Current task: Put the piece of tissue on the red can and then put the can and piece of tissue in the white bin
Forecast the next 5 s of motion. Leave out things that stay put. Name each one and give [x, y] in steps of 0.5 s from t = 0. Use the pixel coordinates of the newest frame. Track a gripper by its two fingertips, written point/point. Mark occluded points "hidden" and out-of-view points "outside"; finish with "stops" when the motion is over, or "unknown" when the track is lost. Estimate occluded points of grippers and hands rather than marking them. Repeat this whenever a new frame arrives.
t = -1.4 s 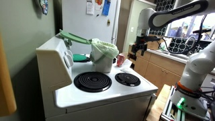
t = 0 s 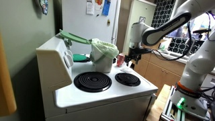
white tissue: [126, 66] [126, 66] [126, 68] [127, 68] [128, 66] [129, 60] [130, 54] [129, 51] [126, 52] [125, 53] [125, 55]
gripper: [136, 64]/[128, 66] [131, 65]/[123, 66] [128, 67]/[124, 68] [125, 68]/[125, 68] [130, 61]/[130, 61] [134, 48]/[133, 48] [133, 47]/[133, 47] [128, 47]/[127, 47] [125, 49]/[125, 49] [123, 50]/[123, 50] [122, 53]/[122, 53]

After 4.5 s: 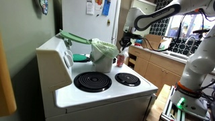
gripper: [123, 50]/[123, 50] [122, 53]/[122, 53] [122, 54]/[122, 54] [124, 53]/[120, 53] [122, 52]/[122, 52] [122, 53]/[122, 53] [121, 54]/[121, 54] [123, 54]/[119, 54] [125, 53]/[118, 53] [125, 52]/[117, 52] [122, 51]/[119, 51]

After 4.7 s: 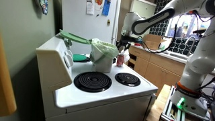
gripper: [124, 52]/[118, 51] [121, 51]/[119, 51] [120, 54]/[120, 54] [121, 54]/[121, 54] [122, 51]/[122, 51] [123, 53]/[123, 53] stops

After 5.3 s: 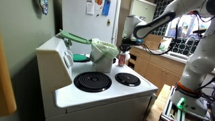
white tissue: [126, 55] [126, 55] [126, 54] [126, 54] [125, 54] [125, 54] [125, 55] [126, 55] [126, 54] [128, 43] [125, 31]
red can: [122, 60] [122, 60] [122, 60] [122, 60] [122, 60] [122, 60] [122, 60] [122, 60] [123, 59] [125, 49] [122, 36]
gripper: [123, 54]/[123, 54] [123, 54]/[123, 54] [126, 53]/[121, 52] [125, 52]/[120, 52] [127, 52]/[119, 51] [127, 53]/[118, 52] [126, 55]/[118, 55] [125, 55]/[119, 55] [127, 54]/[121, 55] [131, 43]/[125, 44] [127, 30]/[121, 31]

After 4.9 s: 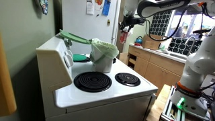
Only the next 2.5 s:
white tissue: [127, 31] [116, 28] [111, 34] hidden hidden hidden
red can: [124, 37] [111, 31] [106, 38] hidden hidden hidden
gripper: [128, 31]/[122, 32] [116, 26]/[110, 25] [112, 34]/[106, 33] [109, 38]/[102, 37] [114, 36]/[105, 35] [125, 33]/[115, 33]

